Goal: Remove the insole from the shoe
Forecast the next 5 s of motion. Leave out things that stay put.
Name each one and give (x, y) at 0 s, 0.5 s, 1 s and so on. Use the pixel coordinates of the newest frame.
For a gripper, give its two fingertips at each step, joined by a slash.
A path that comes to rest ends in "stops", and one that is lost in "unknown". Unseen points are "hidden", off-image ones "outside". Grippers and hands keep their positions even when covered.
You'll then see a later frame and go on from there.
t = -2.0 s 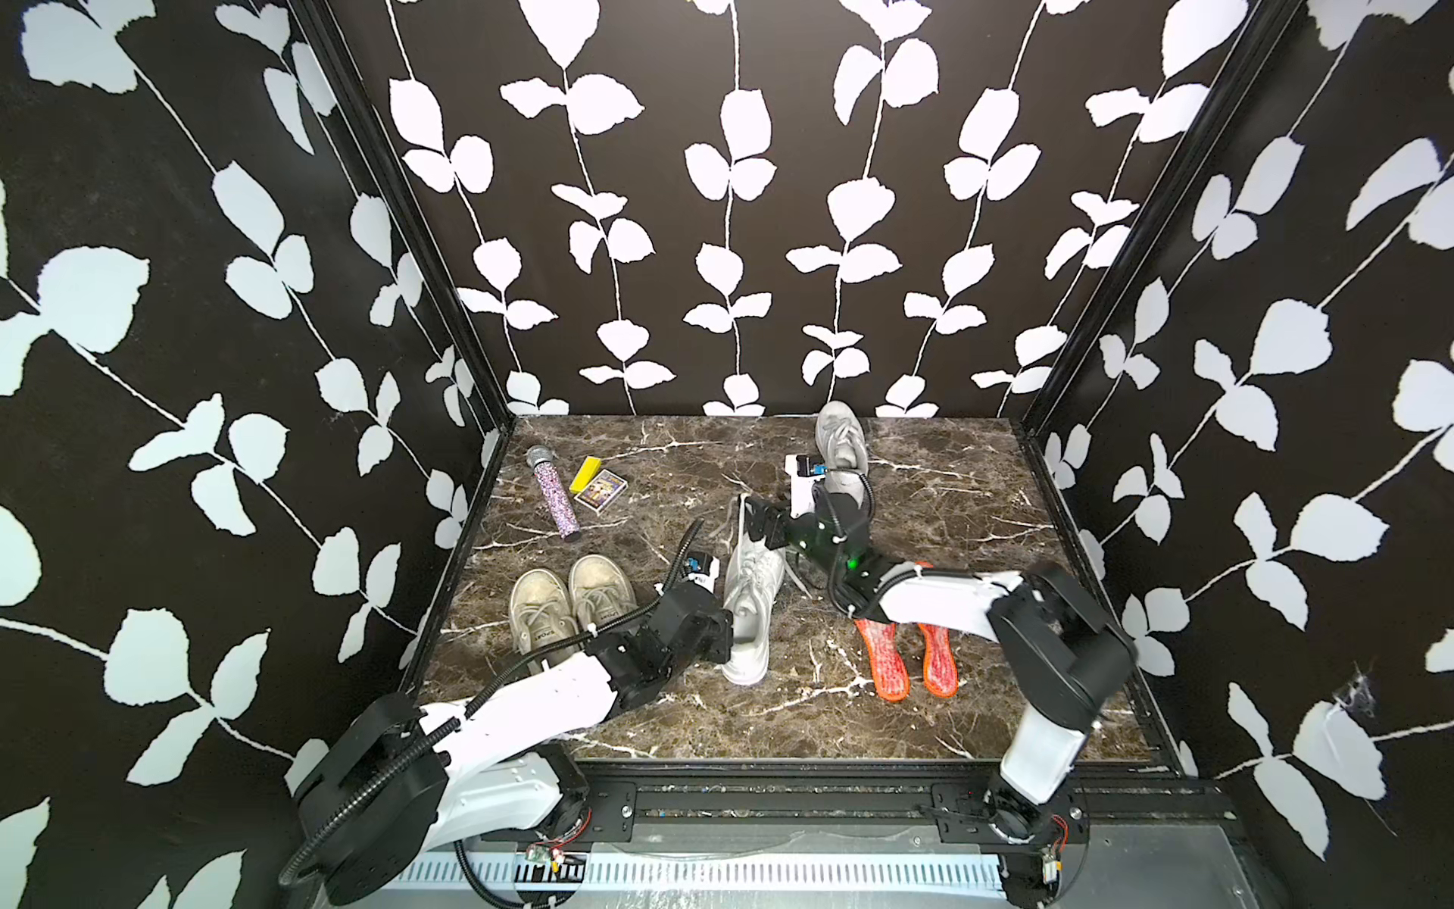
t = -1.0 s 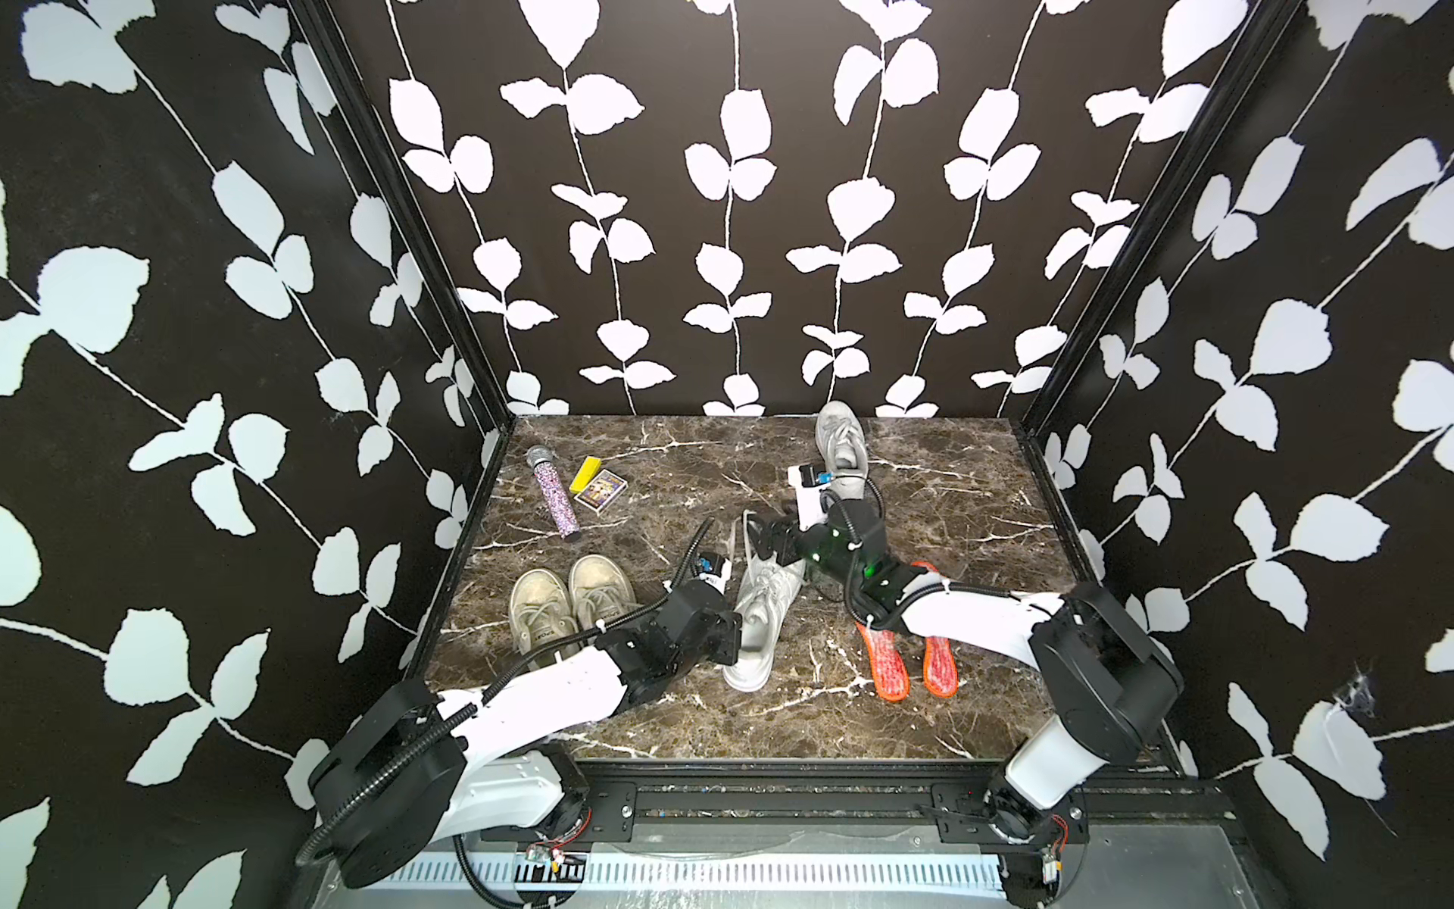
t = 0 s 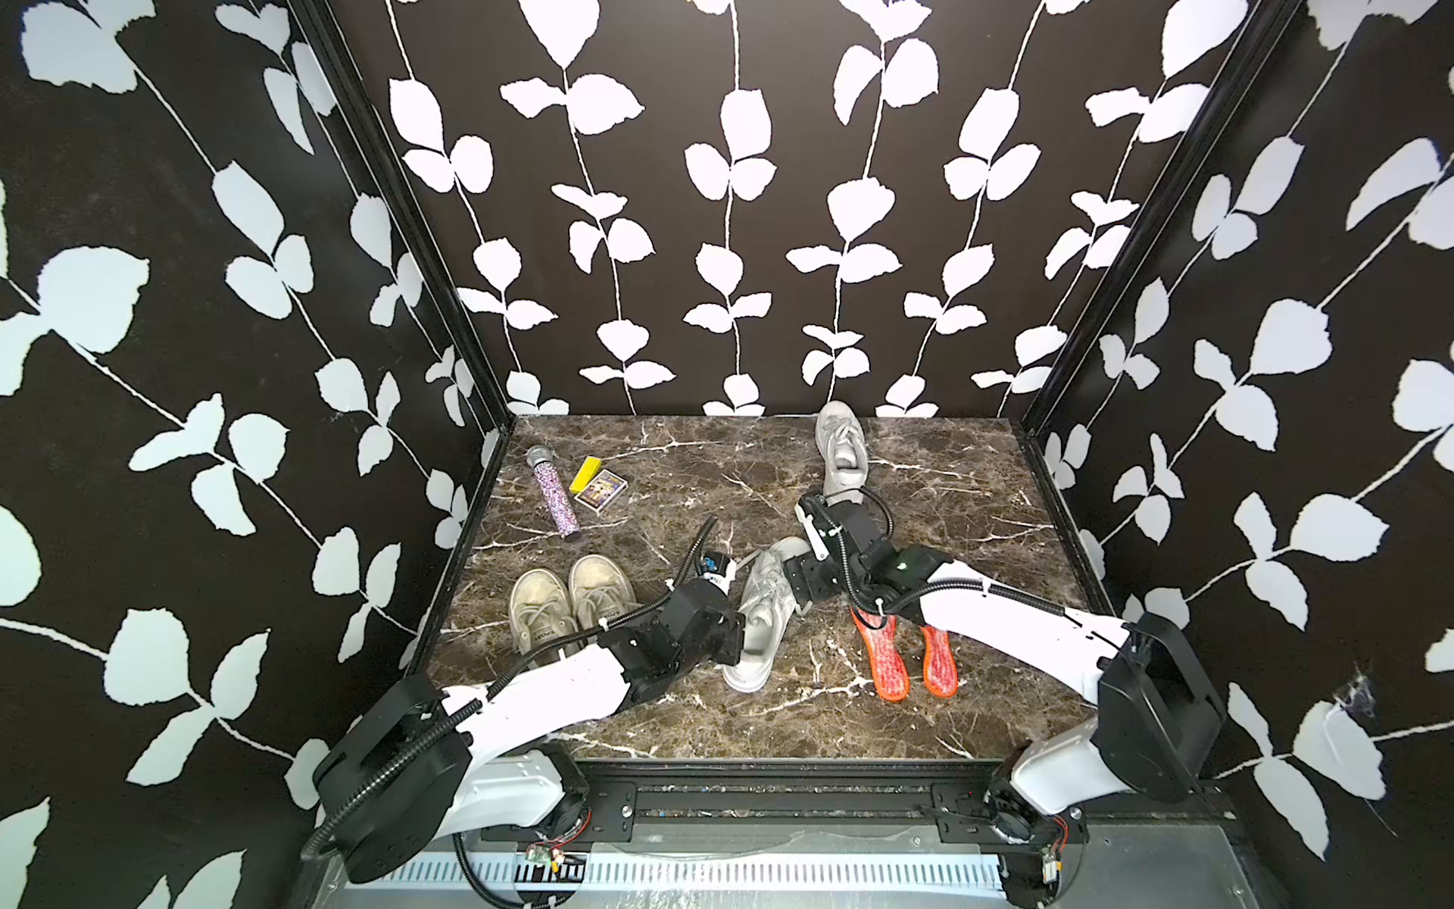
left gripper: (745, 634)/(738, 643) (745, 634)/(738, 643) (745, 634)/(738, 643) (744, 633)/(737, 647) (750, 626)/(741, 651) (768, 609)/(756, 636) (784, 586)/(777, 600) (764, 585)/(760, 594) (744, 587)/(740, 599) (713, 581)/(712, 594) (713, 600)/(711, 611)
right gripper: (786, 566)/(797, 598) (783, 566)/(796, 598) (791, 569)/(803, 599) (806, 570)/(813, 597) (808, 569)/(814, 597) (807, 578)/(814, 603) (816, 586)/(820, 604) (836, 590)/(840, 604) (837, 583)/(839, 597) (840, 569)/(842, 582) (829, 595)/(832, 609)

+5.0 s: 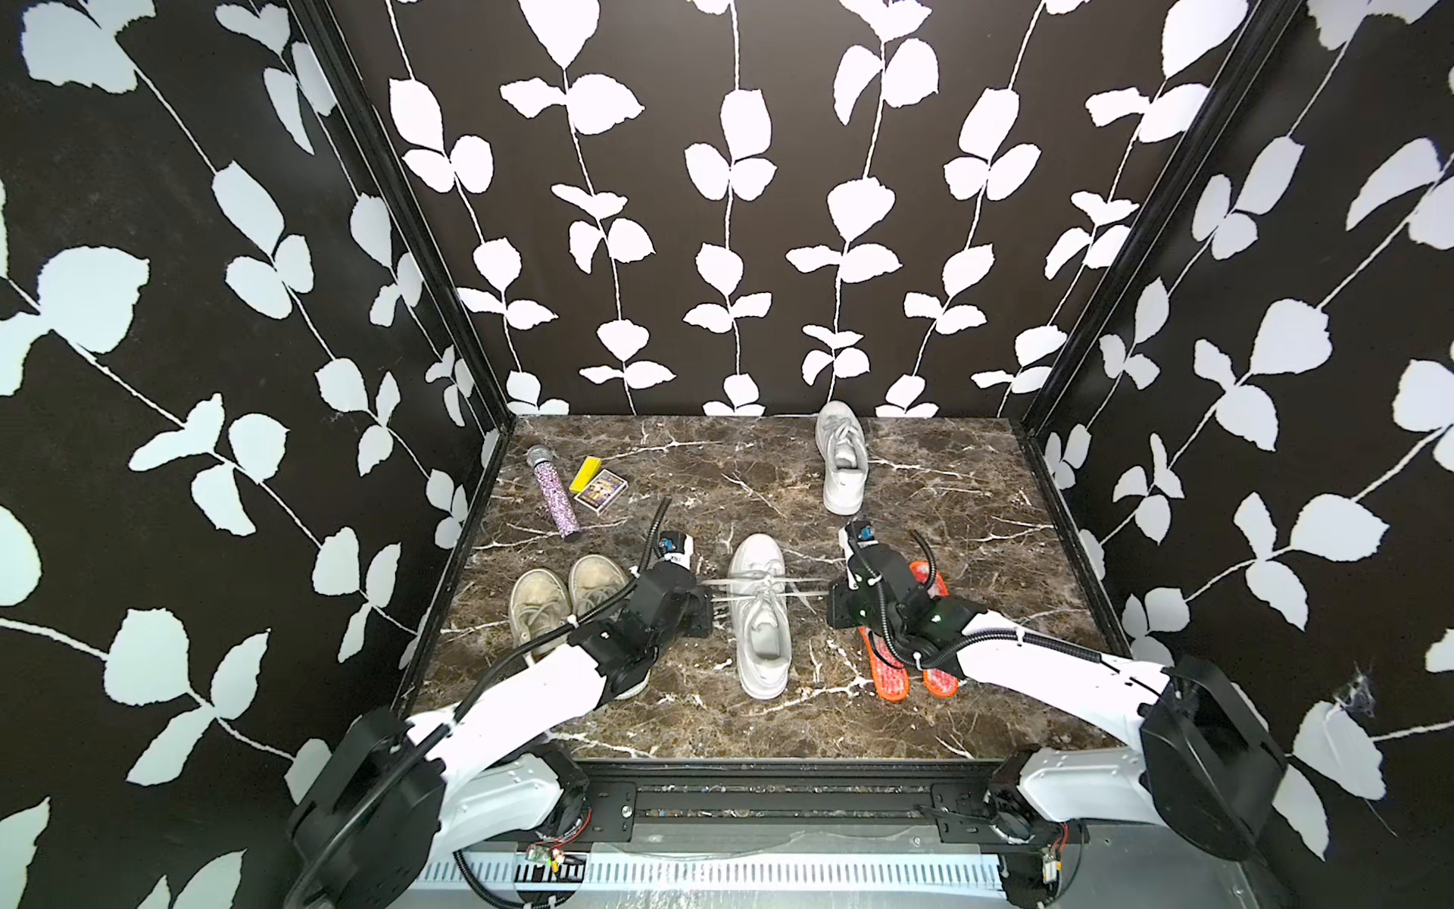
left gripper: (713, 600)/(711, 611) (729, 591)/(722, 616) (763, 584)/(745, 611) (772, 585)/(753, 608) (768, 586)/(754, 607) (767, 586)/(754, 607) (765, 587)/(754, 607) (759, 589)/(750, 605) (747, 583)/(738, 599) stops
right gripper: (829, 595)/(832, 609) (813, 575)/(822, 600) (795, 589)/(813, 616) (787, 589)/(806, 612) (788, 589)/(804, 609) (785, 586)/(802, 609) (781, 584)/(798, 606) (779, 586)/(794, 604) (793, 583)/(803, 600) (791, 576)/(804, 595) (762, 567)/(783, 591)

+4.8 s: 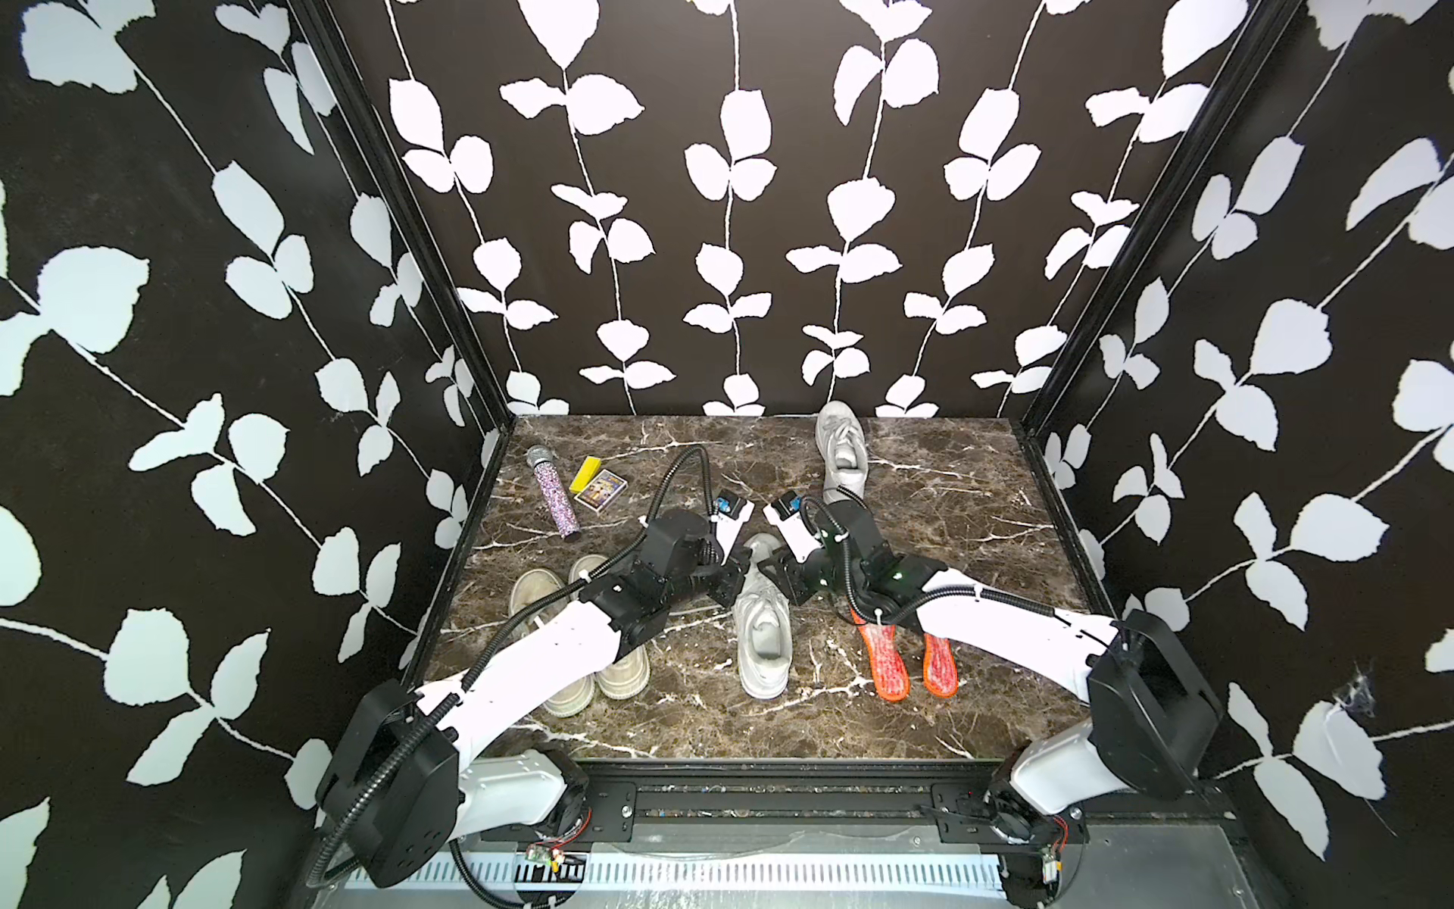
white lace-up sneaker: (763, 614) (763, 614) (763, 614) (766, 607) (783, 581) (793, 573) (794, 573) (797, 570) (790, 569) (757, 576) (768, 591)
left gripper: (743, 582)/(734, 598) (745, 580)/(735, 597) (746, 578)/(735, 596) (741, 574)/(731, 592) (725, 562)/(716, 582) (715, 566)/(706, 587) (749, 573)/(741, 594) (801, 573)/(794, 595) (788, 580)/(781, 594) (746, 592)/(742, 604) (762, 609)/(755, 625)
right gripper: (761, 568)/(784, 593) (764, 566)/(781, 587) (766, 563)/(779, 581) (776, 554)/(785, 570) (803, 533)/(810, 551) (830, 545)/(836, 563) (831, 563)/(838, 582) (809, 566)/(818, 586) (810, 566)/(814, 580) (789, 567)/(796, 583) (796, 577)/(803, 593)

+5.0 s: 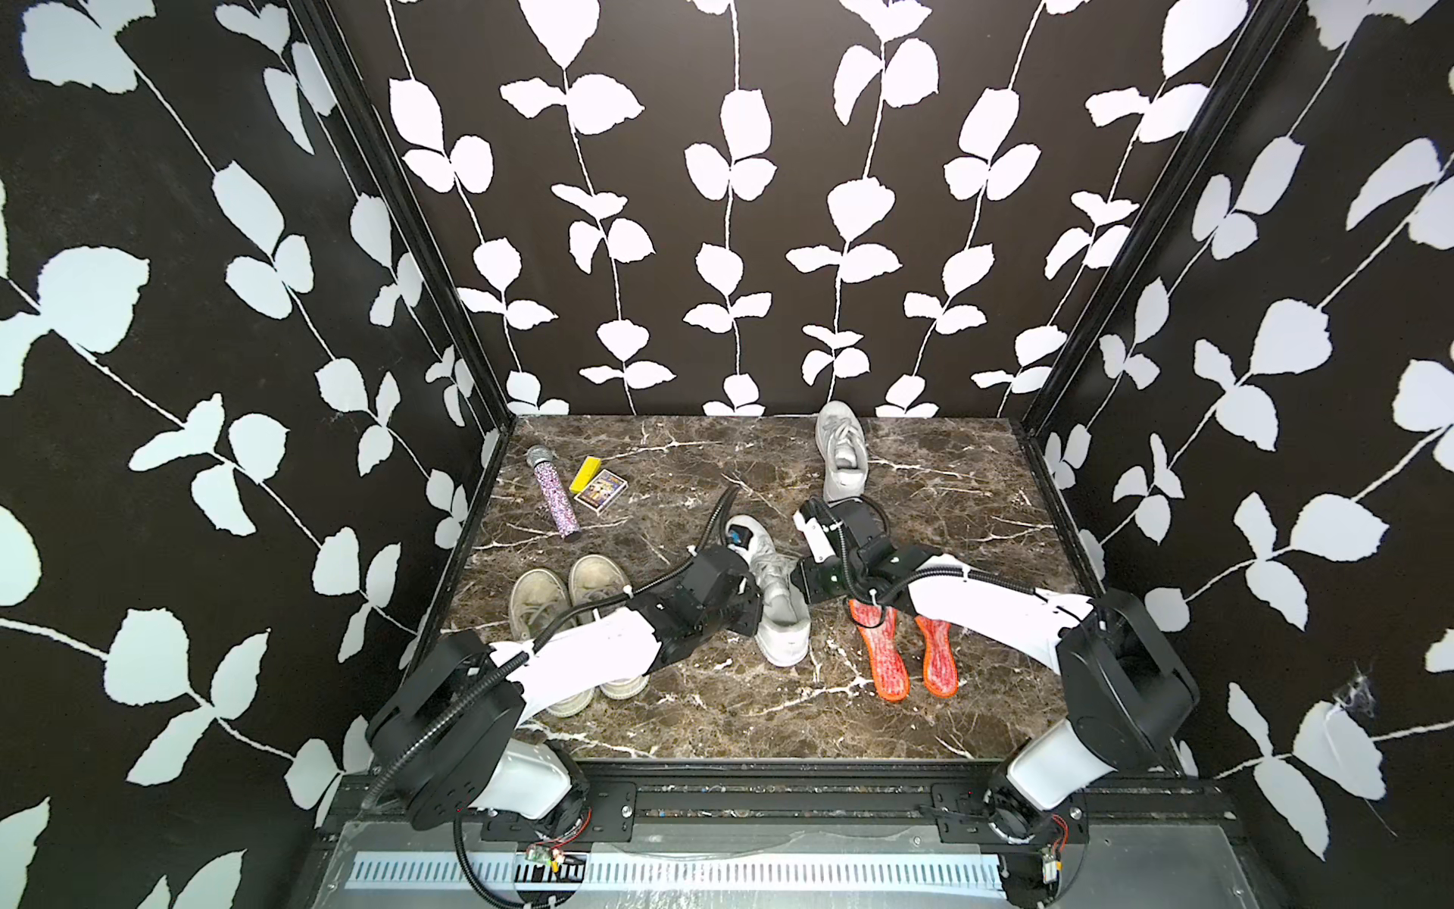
white lace-up sneaker: (768, 591) (772, 589) (769, 586) (757, 571) (745, 557) (748, 557) (759, 559) (756, 559) (753, 561) (756, 567) (760, 572)
left gripper: (761, 609)/(754, 625) (775, 603)/(767, 621) (782, 595)/(773, 611) (772, 576)/(763, 590) (759, 559)/(750, 573) (757, 559)/(748, 573) (759, 564)/(750, 577) (752, 569)/(744, 581) (747, 574)/(740, 585) stops
right gripper: (795, 577)/(802, 593) (804, 576)/(813, 593) (813, 579)/(825, 598) (796, 578)/(807, 595) (775, 566)/(786, 584) (759, 559)/(770, 575) stops

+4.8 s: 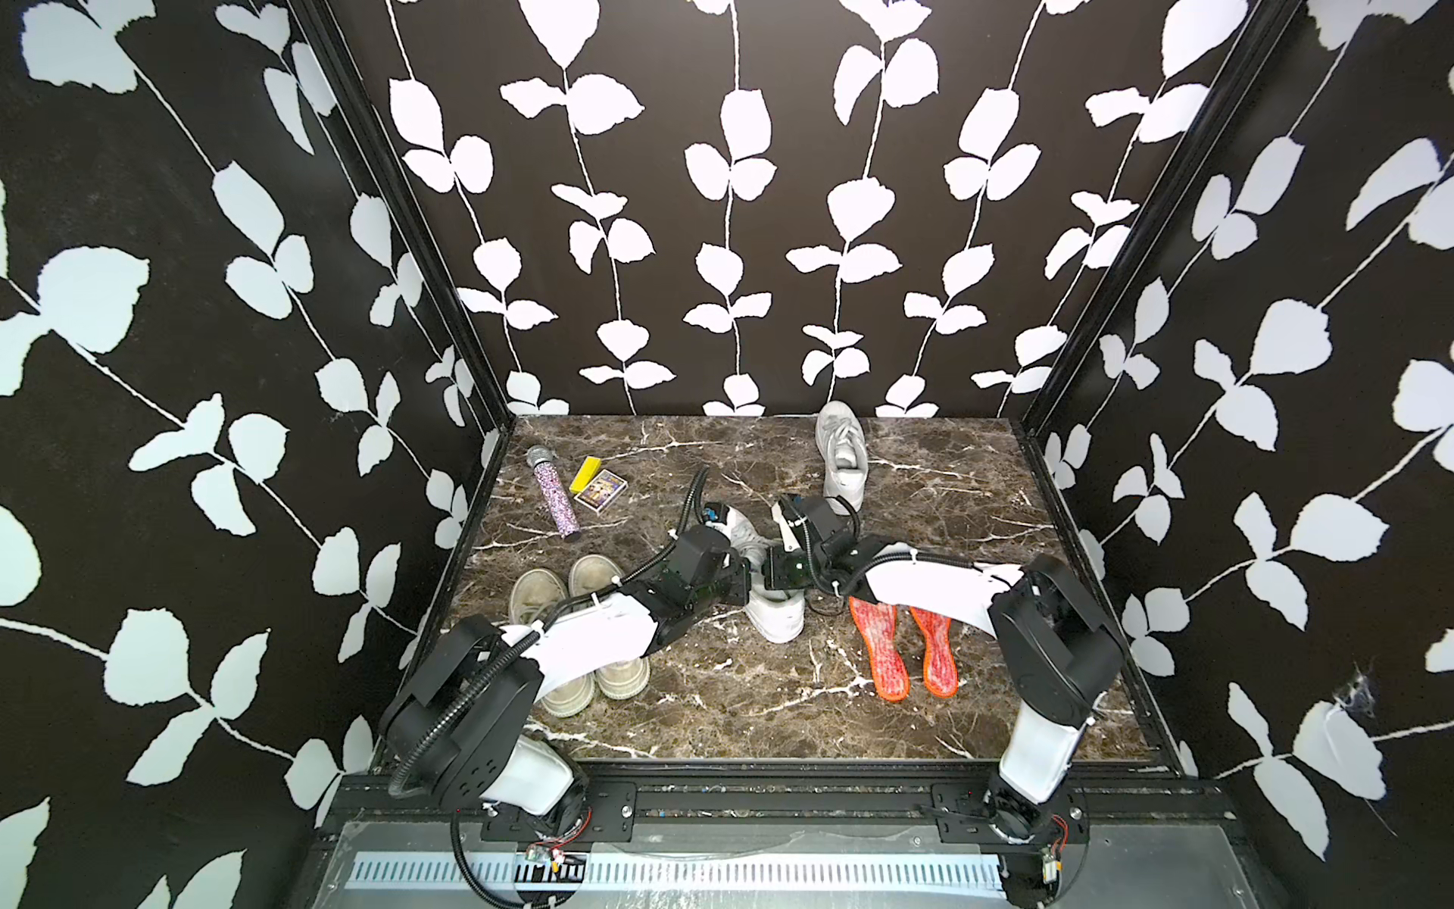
white lace-up sneaker: (761, 573) (759, 571) (758, 569) (748, 569) (727, 570) (700, 598) (691, 599) (682, 601) (672, 602) (662, 602) (650, 599)
white insole: (763, 570) (761, 565) (758, 560) (769, 544) (800, 511) (807, 548) (803, 574) (799, 601) (795, 627) stops
left gripper: (750, 584)/(743, 595) (746, 581)/(739, 592) (743, 577)/(736, 588) (738, 575)/(731, 586) (732, 575)/(725, 586) (704, 600)/(695, 611) (696, 603)/(687, 614) (688, 606)/(678, 616) (679, 609)/(670, 618) (667, 609)/(658, 618) (654, 606)/(645, 615)
right gripper: (761, 566)/(768, 579) (760, 562)/(767, 575) (759, 559)/(766, 571) (771, 550)/(778, 562) (802, 532)/(809, 545) (827, 568)/(834, 579) (827, 591)/(832, 604) (827, 614)/(831, 628) (827, 636)/(829, 652) (800, 608)/(804, 628) (804, 613)/(808, 631)

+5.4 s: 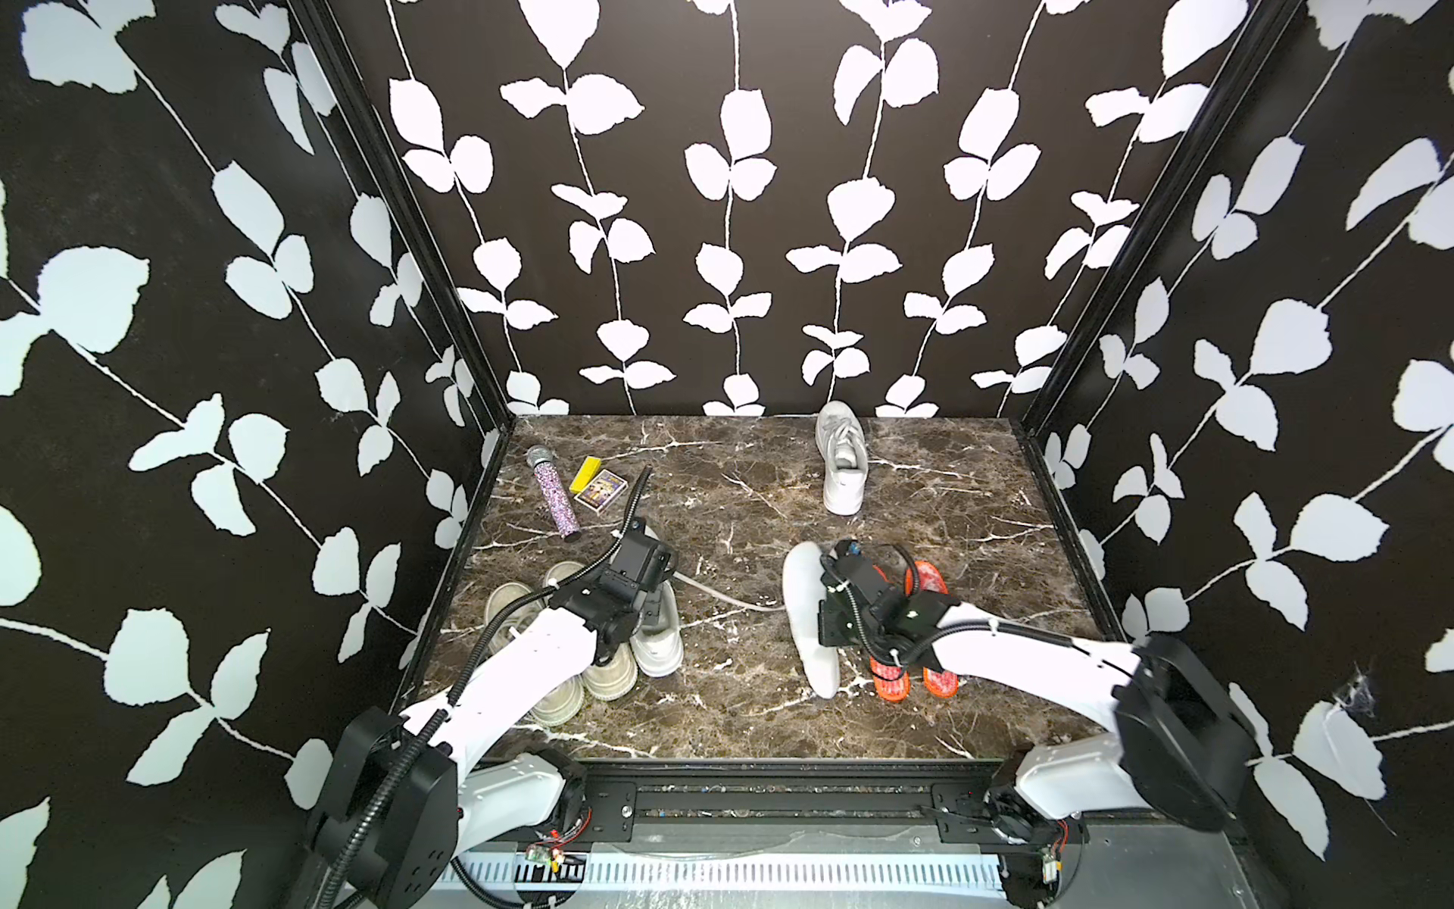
white insole: (811, 616) (792, 616) (772, 624) (805, 621) (841, 627) (854, 626) stops
white lace-up sneaker: (843, 459) (843, 459) (843, 459) (843, 459) (843, 459) (843, 459) (843, 459) (843, 459) (842, 458) (831, 468) (795, 509)
left gripper: (654, 604)/(645, 614) (653, 604)/(644, 614) (652, 604)/(643, 614) (652, 604)/(643, 614) (654, 604)/(642, 614) (662, 591)/(648, 607) (670, 570)/(659, 598) (697, 552)/(693, 586) (716, 543)/(711, 578) (729, 536)/(725, 573) (729, 536)/(725, 573)
right gripper: (820, 611)/(822, 629) (803, 611)/(807, 629) (785, 616)/(789, 634) (813, 616)/(815, 634) (845, 622)/(847, 640) (859, 566)/(861, 587) (863, 484)/(866, 509) (859, 452)/(861, 470) (846, 450)/(853, 464) (827, 458)/(839, 470) (793, 498)/(807, 509)

